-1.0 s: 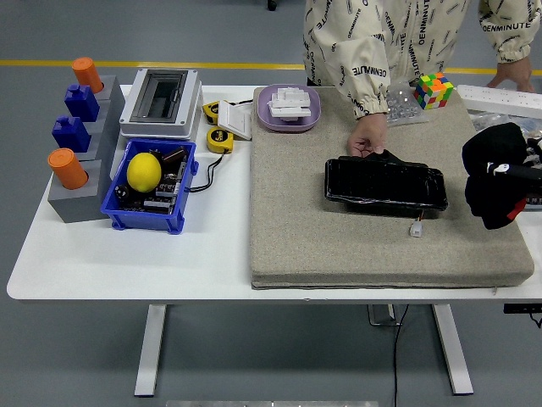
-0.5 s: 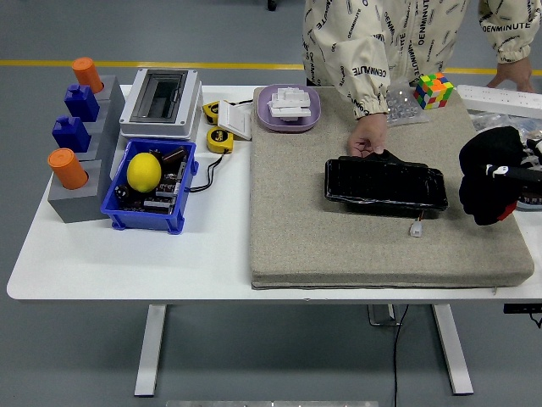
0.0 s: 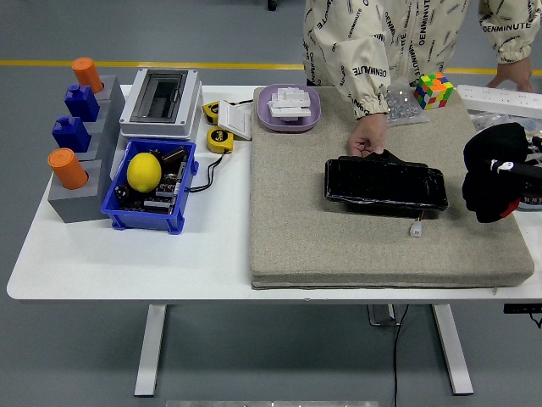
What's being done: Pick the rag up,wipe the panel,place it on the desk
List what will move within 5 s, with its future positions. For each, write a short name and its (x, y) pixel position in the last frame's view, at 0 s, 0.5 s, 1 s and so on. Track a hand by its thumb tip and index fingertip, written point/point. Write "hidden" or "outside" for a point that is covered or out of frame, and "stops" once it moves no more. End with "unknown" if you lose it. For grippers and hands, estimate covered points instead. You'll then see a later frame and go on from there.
black rag with red patch: (495, 171) (498, 170) (500, 166) (500, 167) (500, 168) (494, 173) (471, 171) (466, 174) (466, 178) (475, 187) (488, 206)
black five-fingered robot hand: (491, 165)/(505, 148) (495, 163)/(509, 146) (497, 159)/(511, 142) (497, 159)/(511, 142) (496, 161)/(510, 144) (494, 165)/(506, 149) (495, 168)/(503, 154) (496, 164)/(507, 144) (498, 163)/(513, 134) (505, 171)/(519, 136) (515, 182)/(527, 145)
human hand on the right: (488, 86)/(523, 95) (488, 86)/(523, 95) (488, 86)/(523, 95) (488, 86)/(523, 95) (488, 86)/(524, 95) (488, 86)/(524, 95) (489, 86)/(524, 95) (448, 106)/(486, 124) (431, 136)/(462, 158) (443, 156)/(469, 174) (456, 164)/(481, 184)

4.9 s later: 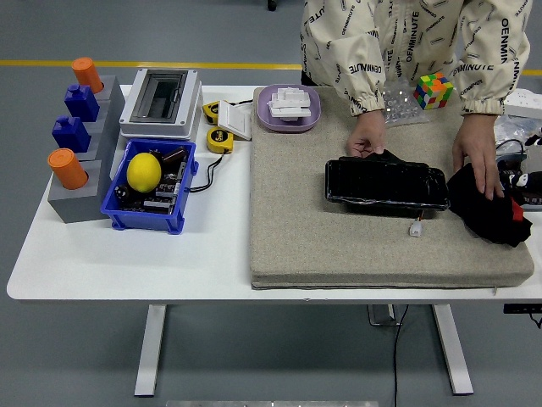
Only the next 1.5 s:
black five-fingered robot hand: (514, 181)/(525, 143) (517, 189)/(534, 151) (510, 184)/(533, 148) (517, 185)/(539, 147)
human hand on the right: (457, 173)/(481, 192) (449, 129)/(479, 149) (507, 78)/(540, 78) (481, 86)/(517, 92)

